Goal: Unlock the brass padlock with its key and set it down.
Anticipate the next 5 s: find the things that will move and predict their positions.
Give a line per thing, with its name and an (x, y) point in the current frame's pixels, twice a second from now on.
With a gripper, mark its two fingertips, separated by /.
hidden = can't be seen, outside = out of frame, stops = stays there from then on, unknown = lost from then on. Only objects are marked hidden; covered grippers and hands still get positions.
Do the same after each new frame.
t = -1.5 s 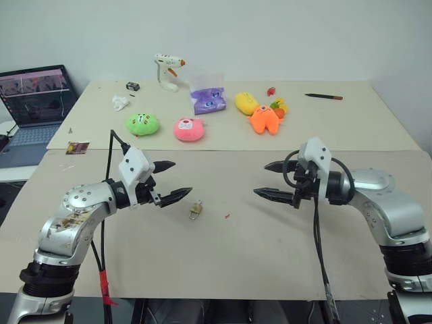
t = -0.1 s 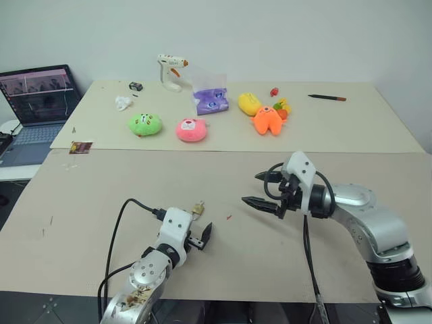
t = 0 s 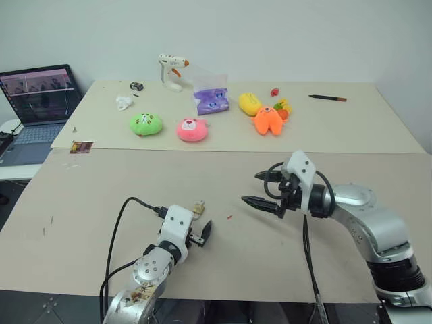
brass padlock: (198, 211) (194, 204) (190, 197) (201, 203) (223, 195) (225, 197) (227, 199) (227, 198) (229, 199) (229, 192) (235, 196)
small silver key: (202, 203) (201, 197) (200, 191) (214, 200) (237, 194) (240, 196) (242, 198) (242, 197) (244, 198) (243, 191) (249, 196)
left gripper: (183, 213)/(211, 219) (186, 203)/(205, 210) (190, 192)/(198, 200) (206, 196)/(207, 207) (229, 187)/(228, 198) (232, 190)/(230, 201) (234, 192)/(232, 203) (234, 191)/(233, 202) (236, 191)/(235, 203) (235, 185)/(233, 194) (241, 189)/(239, 200)
right gripper: (254, 176)/(241, 198) (252, 182)/(240, 204) (250, 187)/(239, 211) (245, 205)/(238, 227) (227, 212)/(217, 229) (238, 201)/(229, 219) (246, 188)/(240, 205) (242, 193)/(240, 197) (243, 196)/(241, 198) (241, 190)/(239, 192) (249, 196)/(247, 202)

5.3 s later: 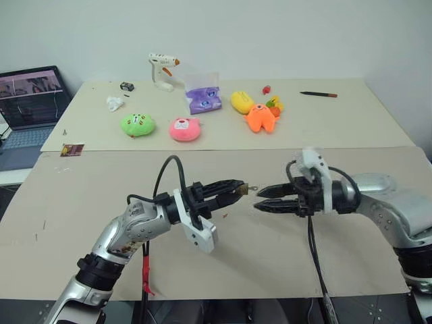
left gripper: (244, 182)/(243, 194) (244, 182)/(243, 193) (245, 182)/(244, 194) (247, 182)/(245, 194) (247, 183)/(246, 195) (246, 184)/(245, 196) (246, 184)/(245, 196) (244, 179)/(244, 196) (219, 165)/(227, 193) (211, 172)/(218, 191) (220, 185)/(222, 188)
right gripper: (256, 194)/(253, 206) (251, 179)/(248, 187) (257, 180)/(255, 189) (263, 181)/(261, 191) (256, 180)/(253, 191) (249, 183)/(246, 195) (245, 185)/(242, 194) (243, 187)/(240, 194) (249, 186)/(246, 193) (253, 183)/(250, 190) (252, 183)/(249, 191)

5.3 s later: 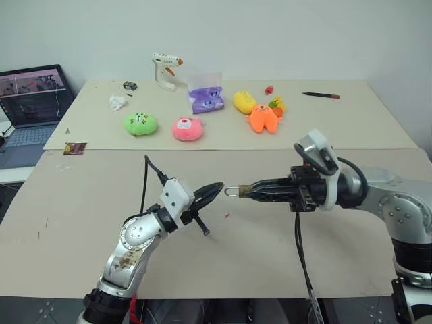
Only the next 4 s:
brass padlock: (239, 192) (236, 192) (236, 192) (237, 194) (239, 197) (239, 202) (235, 201) (229, 203) (230, 208)
small silver key: (257, 192) (254, 192) (254, 192) (254, 194) (255, 199) (253, 204) (248, 203) (241, 205) (241, 211)
left gripper: (223, 182)/(224, 185) (220, 192)/(221, 194) (229, 194)/(230, 196) (234, 198)/(235, 201) (235, 200)/(236, 202) (223, 193)/(226, 203) (195, 184)/(201, 209) (183, 176)/(194, 207) (191, 176)/(206, 203)
right gripper: (248, 187)/(245, 194) (246, 187)/(242, 194) (246, 187)/(242, 195) (246, 190)/(243, 197) (247, 194)/(244, 201) (246, 199)/(243, 206) (242, 199)/(239, 205) (245, 194)/(242, 202) (273, 180)/(267, 194)

